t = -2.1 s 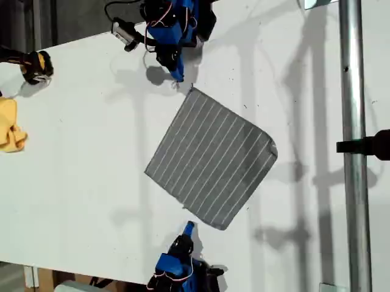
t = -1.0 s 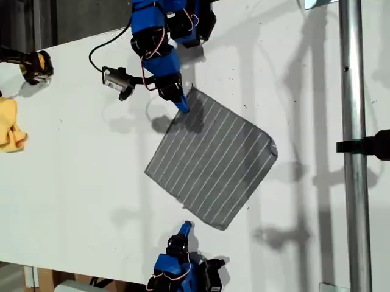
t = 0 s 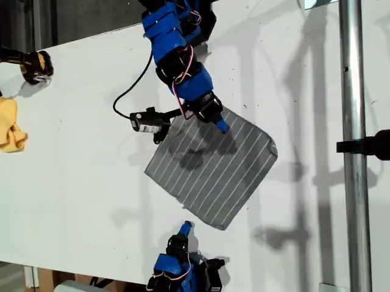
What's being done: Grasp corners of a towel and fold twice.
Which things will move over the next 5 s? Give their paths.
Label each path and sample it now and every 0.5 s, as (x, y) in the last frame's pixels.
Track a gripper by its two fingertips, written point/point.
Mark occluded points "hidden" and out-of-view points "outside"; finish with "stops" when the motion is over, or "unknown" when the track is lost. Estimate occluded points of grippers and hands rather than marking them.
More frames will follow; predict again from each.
gray striped towel: (210, 159) (210, 159) (210, 159) (210, 159) (210, 159) (210, 159) (210, 160) (208, 158) (204, 154) (202, 152) (200, 151)
robot's right gripper: (221, 131)/(221, 131) (234, 134)/(234, 134) (246, 135)/(252, 141) (251, 133)/(264, 146) (253, 132)/(267, 144) (257, 138)/(270, 151) (258, 139)/(271, 151) (253, 133)/(263, 143) (242, 114)/(251, 126) (240, 111)/(244, 117) (240, 113)/(240, 113)

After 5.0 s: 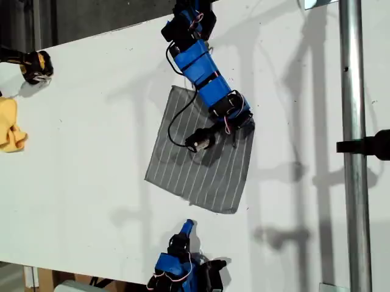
gray striped towel: (200, 151) (200, 151) (200, 151) (200, 151) (200, 151) (200, 151) (199, 152) (199, 153) (199, 154) (196, 152) (189, 144)
robot's left gripper: (191, 218)/(191, 219) (187, 219)/(187, 219) (204, 213)/(204, 213) (211, 216)/(200, 220) (213, 216)/(199, 222) (215, 213)/(203, 220) (222, 212)/(212, 219) (219, 213)/(219, 214) (216, 200)/(216, 201) (202, 193)/(202, 194) (167, 183)/(167, 183)
robot's right gripper: (240, 113)/(240, 113) (241, 118)/(241, 118) (240, 121)/(240, 121) (241, 122)/(241, 122) (241, 122)/(241, 123) (241, 123)/(241, 123) (241, 123)/(242, 123) (240, 125)/(241, 125) (237, 134)/(237, 135) (224, 128)/(224, 128) (187, 112)/(187, 112)

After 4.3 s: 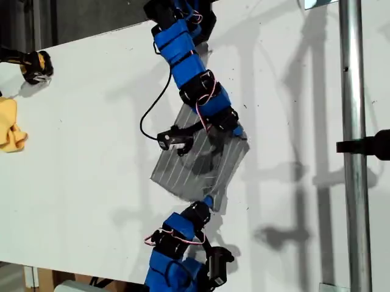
gray striped towel: (199, 155) (191, 147) (184, 138) (179, 132) stops
robot's left gripper: (212, 196)/(212, 196) (176, 187)/(176, 188) (159, 173)/(159, 174) (157, 172)/(157, 172) (159, 172)/(159, 172) (160, 173)/(160, 173) (163, 181)/(156, 190) (154, 187)/(145, 200) (148, 206)/(144, 214) (171, 217)/(171, 217) (179, 215)/(179, 216)
robot's right gripper: (233, 133)/(234, 133) (197, 118)/(197, 118) (175, 97)/(175, 97) (167, 90)/(167, 90) (187, 94)/(187, 95) (202, 94)/(202, 94) (201, 91)/(204, 103) (189, 85)/(191, 102) (182, 69)/(178, 81) (192, 65)/(187, 76) (205, 63)/(201, 84)

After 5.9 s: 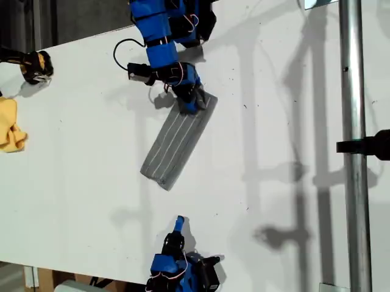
gray striped towel: (179, 135) (179, 136) (183, 128) (187, 120) (186, 121) (183, 128) (181, 134) (179, 137) stops
robot's left gripper: (182, 215)/(182, 216) (182, 215)/(182, 216) (183, 216)/(182, 217) (183, 216)/(182, 217) (183, 216)/(182, 217) (183, 216)/(182, 217) (183, 216)/(183, 217) (183, 216)/(183, 217) (183, 216)/(183, 217) (188, 215)/(188, 215) (192, 219)/(191, 219)
robot's right gripper: (197, 80)/(194, 99) (199, 88)/(196, 105) (196, 93)/(196, 94) (199, 67)/(199, 68) (185, 95)/(185, 95) (176, 123)/(176, 124) (175, 135)/(174, 136) (170, 140)/(168, 156) (149, 139)/(147, 149) (158, 107)/(158, 107) (185, 84)/(185, 84)

